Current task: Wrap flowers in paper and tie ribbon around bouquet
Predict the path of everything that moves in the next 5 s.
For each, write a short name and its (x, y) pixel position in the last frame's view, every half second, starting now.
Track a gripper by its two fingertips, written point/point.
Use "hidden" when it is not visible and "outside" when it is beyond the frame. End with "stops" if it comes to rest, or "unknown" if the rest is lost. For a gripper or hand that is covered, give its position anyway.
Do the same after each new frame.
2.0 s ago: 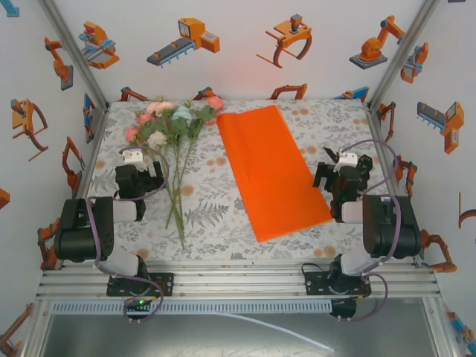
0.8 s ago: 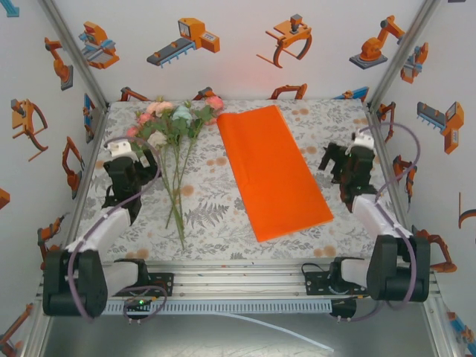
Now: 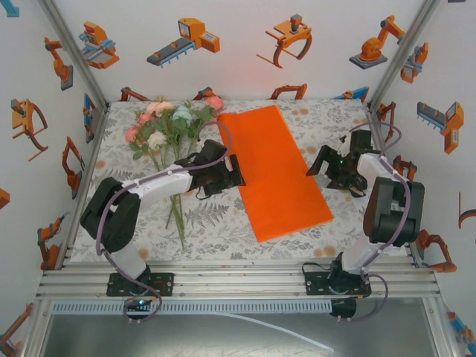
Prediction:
orange wrapping paper: (272, 174) (272, 174) (270, 174) (267, 174) (265, 173) (264, 173) (264, 171) (261, 168) (259, 170) (268, 172) (266, 178)
black ribbon: (354, 168) (354, 168) (354, 168) (354, 168) (354, 168) (354, 168) (354, 168) (354, 168) (355, 169) (361, 174) (364, 173)
robot's left gripper: (219, 179)/(239, 172) (227, 184)/(244, 179) (230, 182)/(247, 176) (230, 182)/(246, 176) (254, 170)/(270, 175) (271, 173)/(283, 182) (244, 158)/(244, 158) (223, 159)/(223, 159) (185, 155)/(185, 155) (176, 147)/(182, 145) (193, 152)/(203, 149)
robot's right gripper: (314, 165)/(332, 177) (308, 169)/(325, 181) (302, 174)/(315, 185) (299, 179)/(305, 184) (295, 168)/(295, 168) (289, 164)/(289, 164) (303, 159)/(303, 159) (285, 178)/(285, 178) (296, 194)/(296, 194) (299, 187)/(301, 189) (308, 183)/(310, 184)

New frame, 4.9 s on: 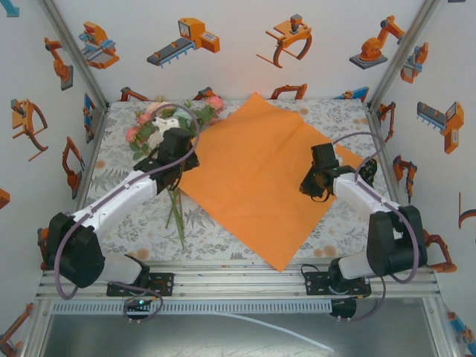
white flower: (167, 178) (167, 178) (167, 178) (167, 178) (167, 178) (167, 178) (167, 178) (166, 178) (163, 173) (155, 125) (228, 85)
black ribbon: (364, 173) (364, 173) (373, 179) (381, 185) stops
robot's left gripper: (178, 148)/(189, 145) (212, 167)/(220, 166) (229, 153)/(234, 151) (222, 147)/(231, 145) (171, 132)/(182, 128) (151, 163)/(159, 160) (155, 159)/(162, 155) (157, 159)/(161, 157) (154, 151)/(154, 151) (145, 110)/(145, 110) (222, 73)/(222, 73)
robot's right gripper: (309, 180)/(312, 183) (313, 191)/(314, 192) (320, 197)/(321, 198) (314, 191)/(314, 192) (311, 165)/(315, 169) (294, 163)/(304, 168) (295, 163)/(305, 168) (295, 163)/(305, 168) (296, 162)/(306, 168) (301, 160)/(314, 166) (300, 165)/(317, 172)

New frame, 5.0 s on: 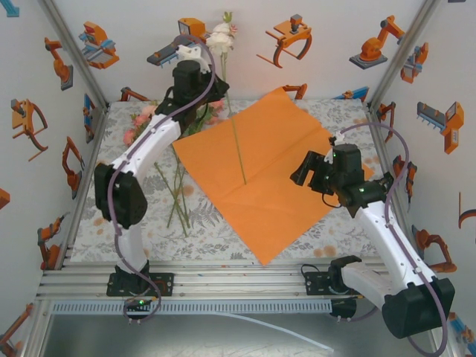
white flower: (228, 85) (265, 106) (264, 133) (261, 141) stops
pink flower: (152, 160) (152, 160) (152, 160) (152, 160) (152, 160) (152, 160) (152, 160) (152, 160) (153, 159) (141, 137) (160, 85)
robot's left gripper: (221, 73)/(221, 73) (260, 91)/(260, 91) (261, 116)/(261, 116) (257, 122)/(260, 122) (234, 103)/(245, 102) (153, 138)/(163, 133) (143, 153)/(153, 148) (148, 157)/(155, 155) (152, 156)/(153, 156) (136, 133)/(136, 133) (148, 90)/(148, 90)

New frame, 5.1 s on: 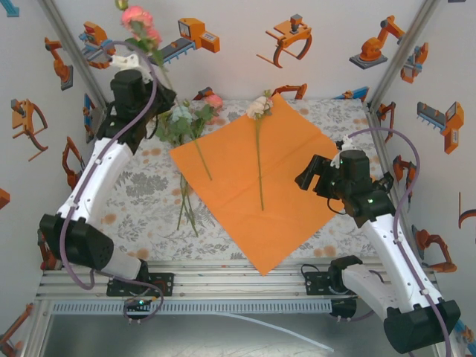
pink flower: (164, 74) (232, 89) (248, 129) (248, 135) (247, 140) stops
robot's left gripper: (165, 81)/(165, 81) (231, 89)/(231, 89) (245, 122)/(245, 122) (246, 131)/(250, 129) (235, 116)/(243, 113) (160, 120)/(170, 116) (163, 163)/(170, 159) (171, 173)/(177, 170) (176, 171)/(182, 168) (180, 169)/(184, 168) (177, 168)/(177, 168)
robot's right gripper: (306, 168)/(323, 174) (308, 170)/(326, 176) (308, 172)/(326, 179) (309, 173)/(327, 180) (309, 173)/(327, 180) (308, 173)/(326, 180) (306, 172)/(324, 179) (292, 163)/(306, 168) stops

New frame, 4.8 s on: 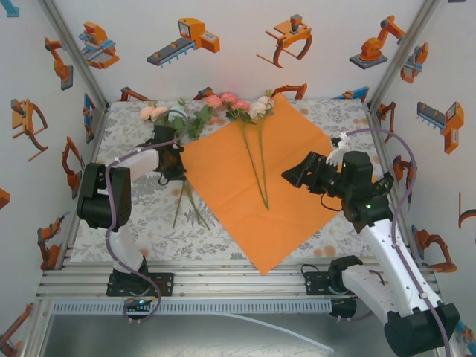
peach flower: (172, 153) (165, 153) (149, 157) (149, 157) (152, 156) (152, 131) (179, 101) (241, 92) (282, 125) (277, 134) (277, 140)
light blue flower: (184, 155) (177, 157) (164, 158) stops
robot's left gripper: (179, 168)/(180, 168) (172, 167)/(172, 167) (154, 162)/(163, 160) (157, 154)/(163, 152) (161, 159)/(162, 158) (158, 148)/(158, 148) (176, 112)/(176, 112) (252, 104)/(252, 104) (285, 133)/(285, 133) (277, 139)/(281, 140) (253, 120)/(260, 120)
robot's right gripper: (293, 161)/(306, 167) (294, 162)/(308, 168) (295, 162)/(309, 168) (295, 162)/(309, 168) (296, 162)/(310, 168) (295, 162)/(310, 168) (295, 162)/(310, 168) (298, 162)/(312, 167) (301, 170)/(315, 175) stops

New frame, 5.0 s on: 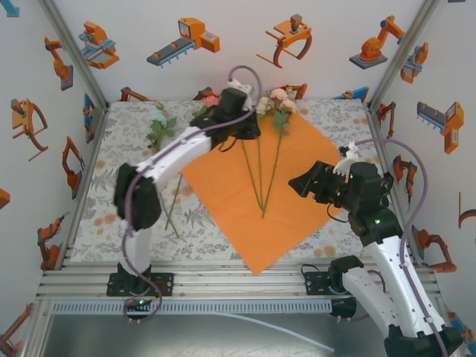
light blue flower: (161, 158) (161, 158) (161, 158) (161, 158) (160, 153) (150, 127) (162, 114) (204, 121) (246, 127) (267, 133) (263, 135)
robot's left gripper: (251, 119)/(258, 120) (156, 155)/(163, 153) (155, 165)/(162, 164) (150, 160)/(158, 158) (154, 160)/(160, 159) (151, 153)/(153, 152) (164, 101)/(166, 101) (250, 107)/(251, 107) (268, 124)/(270, 124) (268, 129)/(273, 129) (220, 106)/(228, 106)
robot's right gripper: (300, 170)/(315, 175) (286, 165)/(300, 169) (284, 165)/(297, 169) (277, 168)/(291, 172) (274, 168)/(287, 171) (275, 168)/(289, 170) (277, 166)/(291, 168) (283, 167)/(298, 169) (285, 170)/(300, 173) stops

